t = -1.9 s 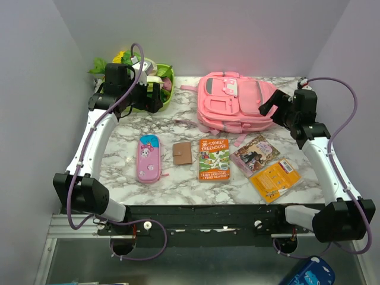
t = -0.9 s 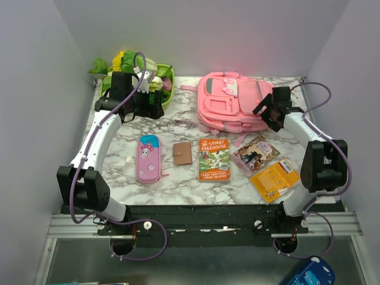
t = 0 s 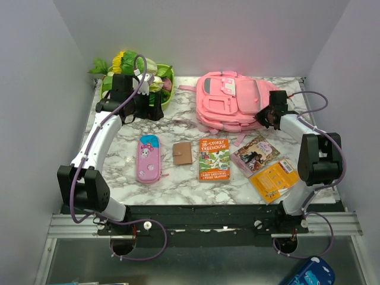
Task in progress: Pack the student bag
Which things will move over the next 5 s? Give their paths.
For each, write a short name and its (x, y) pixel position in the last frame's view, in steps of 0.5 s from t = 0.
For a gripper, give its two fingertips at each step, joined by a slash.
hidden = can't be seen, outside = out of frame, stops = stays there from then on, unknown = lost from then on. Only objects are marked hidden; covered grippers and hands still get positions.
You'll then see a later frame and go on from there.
pink backpack: (236, 102) (216, 99) (215, 119) (220, 125) (224, 130) (226, 130) (227, 133) (220, 136) (213, 140) (216, 136) (225, 129)
brown wallet: (182, 153) (182, 153) (182, 153) (182, 153) (182, 153) (182, 153) (182, 153) (176, 151) (169, 168) (165, 173) (164, 173)
orange Treehouse book: (214, 160) (214, 160) (214, 160) (214, 160) (214, 160) (213, 160) (209, 163) (195, 166) (197, 170) stops
robot's left gripper: (146, 111)/(163, 115) (148, 118)/(165, 121) (161, 126)/(176, 132) (170, 136)/(184, 143) (172, 139)/(184, 145) (180, 137)/(184, 139) (184, 119)/(187, 120) (190, 96)/(193, 97) (212, 89)/(215, 91) (192, 112)/(198, 115) (183, 133)/(188, 140)
robot's right gripper: (255, 118)/(255, 118) (238, 100)/(238, 100) (235, 117)/(235, 117) (230, 147)/(239, 150) (250, 100)/(263, 105) (254, 122)/(261, 126) (258, 137)/(258, 137) (242, 134)/(242, 134) (233, 121)/(233, 121) (240, 124)/(240, 124) (246, 110)/(246, 110)

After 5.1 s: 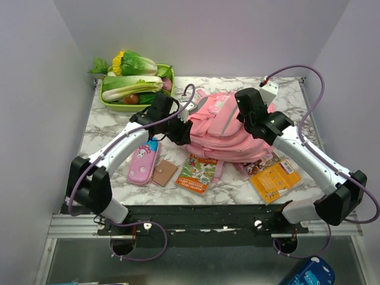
pink backpack: (228, 127) (228, 131) (226, 139) (217, 140) (218, 140) (220, 140) (216, 134) (205, 132) stops
brown wallet: (164, 173) (164, 173) (164, 173) (164, 173) (164, 173) (164, 173) (160, 173) (151, 173) stops
orange Treehouse book: (197, 172) (197, 172) (197, 172) (197, 172) (197, 172) (197, 172) (192, 172) (178, 170) stops
robot's left gripper: (185, 137)/(191, 142) (185, 138)/(193, 144) (186, 118)/(195, 124) (182, 111)/(194, 121) (214, 139)/(219, 157) (214, 140)/(216, 155) (211, 140)/(211, 140) (194, 137)/(194, 137) stops
robot's right gripper: (246, 111)/(246, 111) (240, 117)/(240, 117) (221, 131)/(228, 133) (226, 129)/(236, 132) (256, 124)/(266, 128) (254, 124)/(265, 126) (251, 127)/(262, 124) (239, 135)/(246, 128) (230, 141)/(234, 133) (226, 137)/(229, 130) (224, 137)/(224, 137)

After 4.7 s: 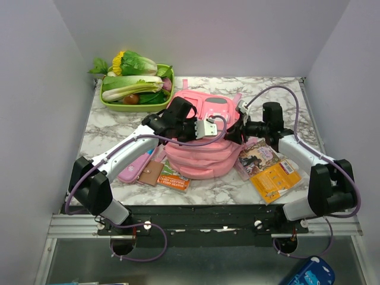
robot's right gripper: (224, 137)/(226, 132) (223, 138)/(223, 138) (227, 140)/(227, 140) (226, 137)/(233, 126) (225, 143)/(228, 132) (222, 141)/(224, 136) (226, 143)/(226, 143) (226, 147)/(226, 147) (216, 159)/(216, 159) (227, 145)/(235, 141) (227, 145)/(236, 141)

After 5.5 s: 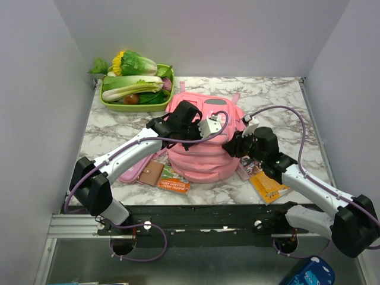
robot's left gripper: (199, 143)/(199, 143) (203, 140)/(205, 146) (182, 139)/(185, 148) (184, 146)/(185, 148) (192, 149)/(192, 149) (198, 148)/(198, 148) (205, 161)/(206, 163) (215, 164)/(220, 169) (219, 160)/(226, 167) stops
robot's right gripper: (224, 145)/(227, 144) (228, 145)/(228, 145) (231, 148)/(232, 148) (231, 150)/(231, 150) (225, 154)/(226, 154) (216, 158)/(225, 157) (232, 143)/(242, 145) (225, 142)/(233, 144) (223, 142)/(230, 144) (225, 140)/(232, 142) (222, 142)/(226, 144)

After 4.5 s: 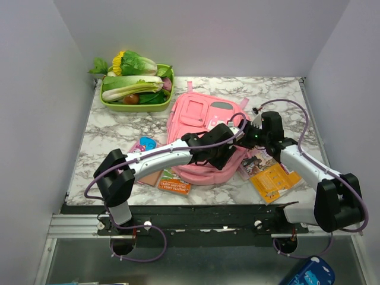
pink backpack: (207, 138) (206, 137) (205, 137) (205, 137) (205, 137) (206, 138) (207, 136) (207, 127) (208, 121) stops
orange Treehouse book: (177, 173) (177, 173) (177, 173) (177, 173) (177, 173) (177, 173) (176, 171) (172, 164) (170, 159) stops
robot's left gripper: (217, 159)/(224, 165) (216, 160)/(224, 166) (215, 160)/(222, 166) (216, 160)/(221, 164) (218, 161)/(218, 161) (219, 157)/(219, 157) (217, 151)/(219, 152) (206, 145)/(208, 148) (184, 132)/(186, 134) (166, 119)/(168, 120) (166, 124)/(168, 125)
robot's right gripper: (225, 140)/(232, 142) (222, 142)/(226, 144) (223, 140)/(223, 140) (223, 140)/(223, 140) (224, 141)/(224, 141) (225, 140)/(225, 140) (226, 139)/(226, 140) (233, 130)/(236, 131) (230, 139)/(238, 139) (221, 143)/(229, 143) (218, 139)/(226, 139)

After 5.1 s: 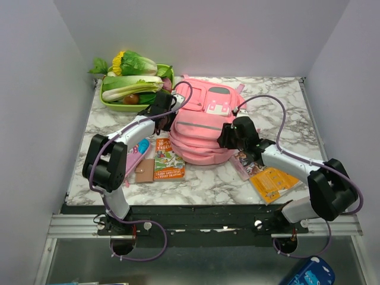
pink backpack: (208, 121) (209, 122) (211, 123) (213, 125) (219, 130) (224, 135) (227, 137) stops
robot's left gripper: (166, 124)/(168, 125) (170, 127)/(172, 128) (174, 130)/(175, 131) (179, 134)/(181, 135) (182, 139)/(183, 139) (182, 138)/(183, 139) (193, 131)/(194, 132) (210, 146)/(211, 147) (220, 162)/(221, 164) (226, 169)/(227, 171) (226, 167)/(228, 169)
robot's right gripper: (218, 140)/(226, 140) (216, 143)/(221, 143) (222, 140)/(222, 140) (226, 147)/(226, 147) (225, 155)/(225, 155) (212, 166)/(217, 166) (210, 153)/(217, 153) (234, 146)/(243, 149) (238, 147)/(246, 151) (238, 151)/(246, 156) (235, 153)/(242, 157)

